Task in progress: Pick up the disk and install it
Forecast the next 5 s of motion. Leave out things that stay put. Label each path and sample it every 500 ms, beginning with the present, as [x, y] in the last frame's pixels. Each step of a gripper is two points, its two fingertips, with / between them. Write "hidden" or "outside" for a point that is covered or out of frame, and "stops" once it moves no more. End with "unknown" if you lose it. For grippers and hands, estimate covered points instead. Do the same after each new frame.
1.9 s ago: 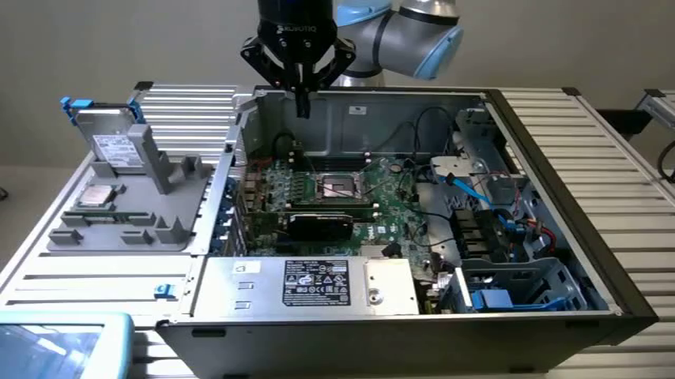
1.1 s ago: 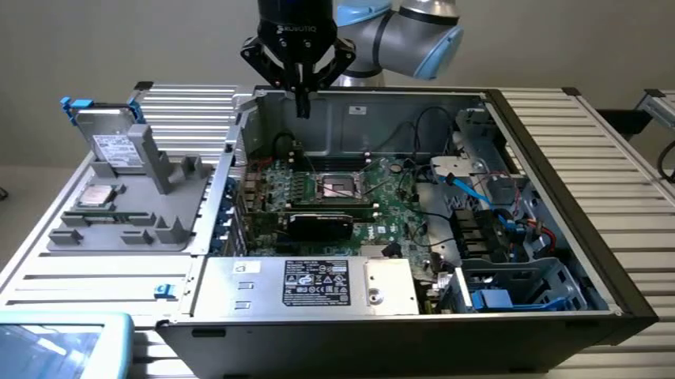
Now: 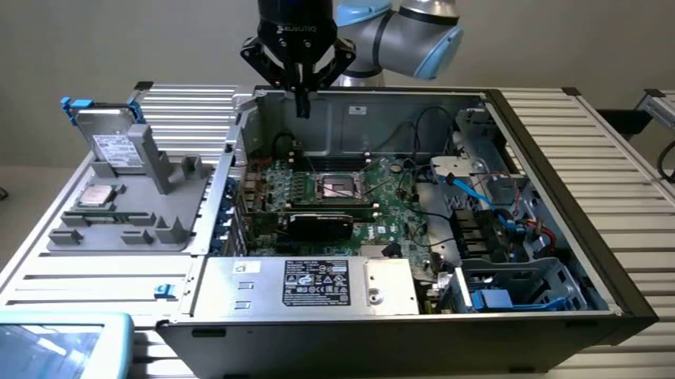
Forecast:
gripper: [303, 116]/[302, 116] [301, 116]/[300, 116] [296, 113]/[295, 113] [287, 112]/[287, 112] [275, 113]/[275, 113] [260, 113]/[260, 113] [243, 111]/[243, 111] [227, 110]/[226, 110] [210, 109]/[210, 109] [195, 108]/[194, 108] [180, 108]/[179, 108]

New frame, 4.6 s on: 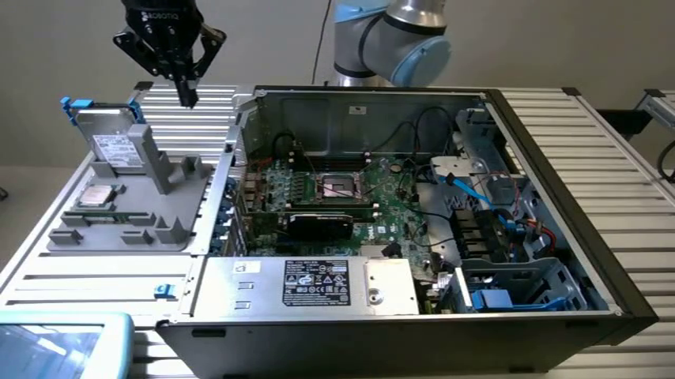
gripper: [192, 108]/[191, 108] [177, 108]/[176, 108] [164, 107]/[163, 107] [152, 107]/[151, 107] [141, 107]/[140, 107] [130, 107]/[129, 107] [119, 107]/[119, 107] [109, 107]/[109, 107] [100, 106]/[100, 106] [92, 105]/[92, 105] [86, 102]/[85, 102]

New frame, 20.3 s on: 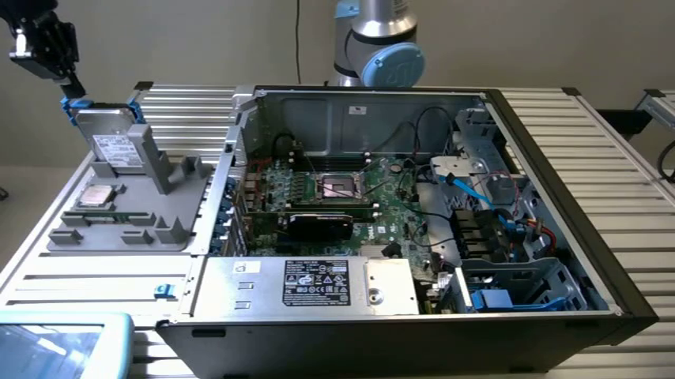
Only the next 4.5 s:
gripper: [79, 102]/[79, 101] [79, 102]/[79, 101] [77, 104]/[80, 100] [76, 106]/[82, 98] [75, 107]/[83, 96] [77, 109]/[86, 97] [77, 110]/[88, 97] [74, 112]/[89, 95] [76, 116]/[92, 99] [77, 122]/[93, 104]

